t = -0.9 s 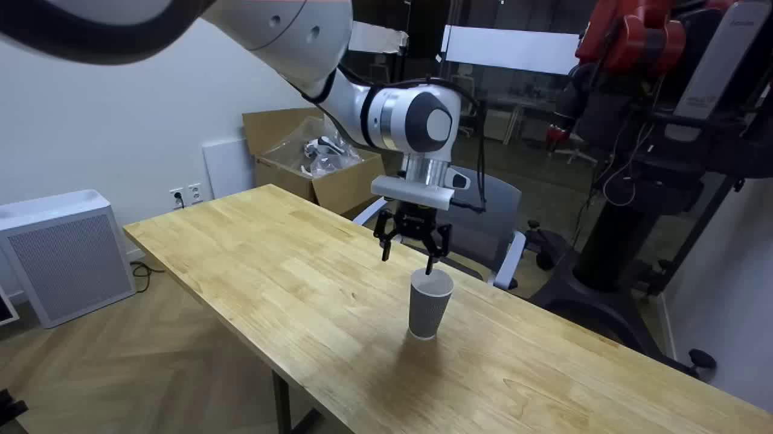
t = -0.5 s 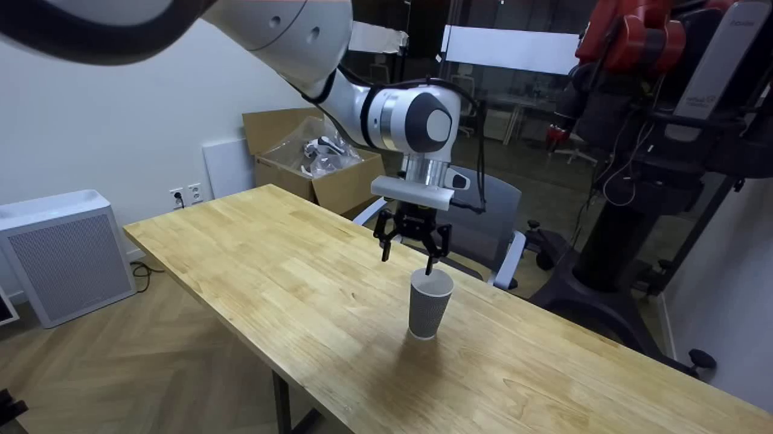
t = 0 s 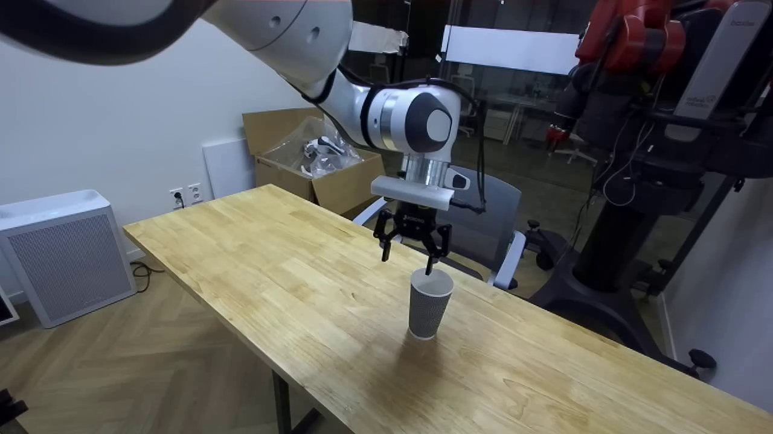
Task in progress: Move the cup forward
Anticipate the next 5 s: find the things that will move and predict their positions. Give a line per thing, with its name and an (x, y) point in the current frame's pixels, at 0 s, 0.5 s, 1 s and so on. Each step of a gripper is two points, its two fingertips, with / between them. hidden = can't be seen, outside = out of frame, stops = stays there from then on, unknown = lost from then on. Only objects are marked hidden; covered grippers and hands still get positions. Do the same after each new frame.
gripper: (426, 273)/(386, 261) (426, 273)/(386, 261) (447, 268)/(408, 258) (476, 273)/(438, 261) (468, 272)/(431, 261) (457, 268)/(419, 255) (451, 290)/(411, 266) (453, 299)/(412, 273) (470, 309)/(428, 282) (476, 306)/(435, 281) (466, 313)/(431, 293)

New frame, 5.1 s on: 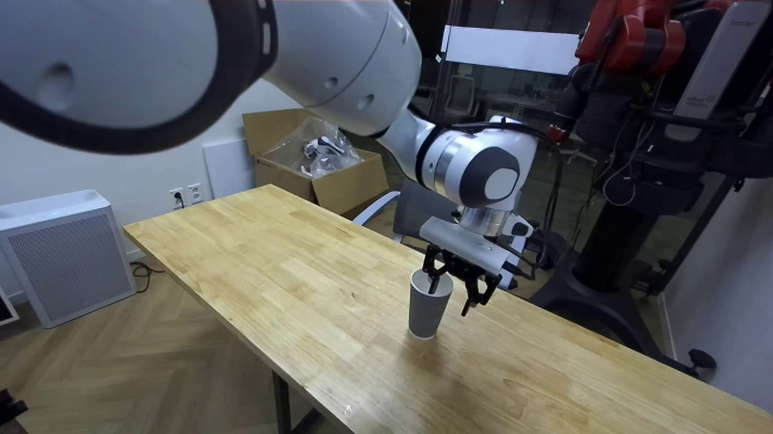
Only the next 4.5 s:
gray paper cup: (429, 303) (433, 302) (440, 301) (431, 301) (402, 305) (375, 309) (355, 315) (339, 319) stops
gripper: (464, 313)/(432, 295) (461, 305)/(449, 299) (460, 297)/(459, 296) (460, 294)/(458, 293) (434, 292)/(433, 291) (391, 306)/(389, 305) (358, 316)/(356, 315) (350, 328)/(336, 312) (373, 331)/(344, 296) (395, 318)/(363, 282)

